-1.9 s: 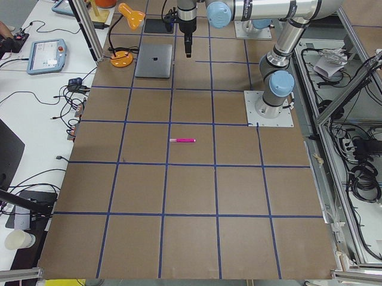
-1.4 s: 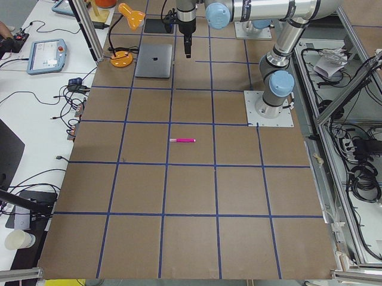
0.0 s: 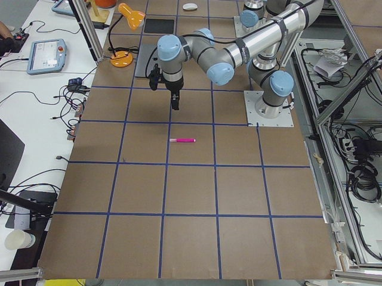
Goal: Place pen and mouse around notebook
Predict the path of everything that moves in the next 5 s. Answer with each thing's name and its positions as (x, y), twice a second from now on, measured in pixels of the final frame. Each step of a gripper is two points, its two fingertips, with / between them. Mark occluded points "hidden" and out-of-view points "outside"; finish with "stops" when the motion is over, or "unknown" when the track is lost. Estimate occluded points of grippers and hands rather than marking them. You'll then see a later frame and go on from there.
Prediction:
pink pen: (183, 141) (183, 141) (183, 141) (183, 141) (183, 141) (183, 141) (183, 141) (180, 135) (176, 128) (172, 121) (172, 105)
white computer mouse: (190, 7) (190, 7) (190, 7) (191, 7) (189, 7) (177, 10) (165, 14) (162, 17) (162, 21) (162, 25) (162, 26)
robot's left gripper: (177, 109)/(178, 93) (175, 131)/(177, 116) (179, 143)/(180, 129) (180, 145)/(181, 131) (181, 146)/(181, 132) (181, 146)/(182, 134) (182, 144)/(182, 138) (182, 142)/(182, 140) (180, 139)/(180, 137) (173, 125)/(173, 123) (169, 104)/(168, 102)
robot's right gripper: outside (189, 7)/(187, 0) (190, 9)/(187, 3) (190, 11)/(188, 5) (191, 9)/(190, 4) (180, 3)/outside (163, 14)/(164, 10) (159, 26)/(160, 22) (160, 29)/(161, 25) (159, 27)/(160, 20) (159, 9)/(160, 2)

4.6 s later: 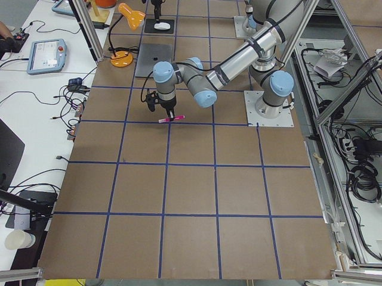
pink pen: (171, 119) (173, 101) (174, 82) (176, 67) (179, 61) (180, 62) (182, 62) stops
robot's left gripper: (172, 120)/(171, 118) (169, 100)/(167, 98) (172, 81)/(171, 79) (178, 67)/(177, 66) (182, 61)/(180, 61) (185, 61)/(183, 60) (183, 62)/(181, 62) (184, 62)/(182, 61) (185, 61)/(183, 61) (187, 60)/(178, 58) (181, 68)/(171, 60)
robot's right gripper: (158, 24)/(160, 17) (162, 5)/outside outside stops

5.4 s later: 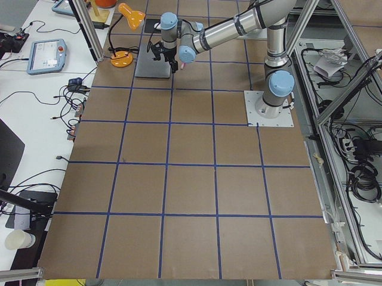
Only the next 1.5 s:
robot's left gripper: (173, 73)/(167, 63) (168, 76)/(166, 64) (177, 64)/(176, 51) (184, 56)/(185, 44)

